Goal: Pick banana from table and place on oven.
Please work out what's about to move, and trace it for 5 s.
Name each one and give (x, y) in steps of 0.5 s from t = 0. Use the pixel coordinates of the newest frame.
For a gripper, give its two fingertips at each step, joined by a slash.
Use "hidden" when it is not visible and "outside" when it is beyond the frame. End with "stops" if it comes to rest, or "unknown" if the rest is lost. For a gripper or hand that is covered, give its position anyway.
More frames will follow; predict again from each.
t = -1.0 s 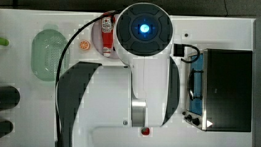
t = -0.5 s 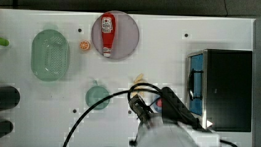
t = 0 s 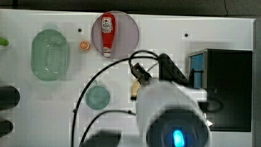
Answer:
peeled toy banana: (138, 87) hidden hidden hidden hidden hidden hidden hidden hidden (227, 93) (232, 105)
gripper: (159, 96)/(141, 74) (148, 96)/(135, 81) (143, 93)/(132, 79) (146, 99)/(136, 86) (141, 91)/(137, 85) (139, 92)/(134, 86) (144, 88)/(138, 81) (155, 85)/(147, 74) (190, 85)/(183, 77) (242, 101)/(234, 94) (256, 111)/(238, 96)

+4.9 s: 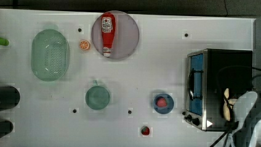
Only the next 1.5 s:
gripper: (257, 113)/(240, 99) (246, 97)/(225, 83) (213, 96)/(191, 79) (150, 102)/(125, 79)

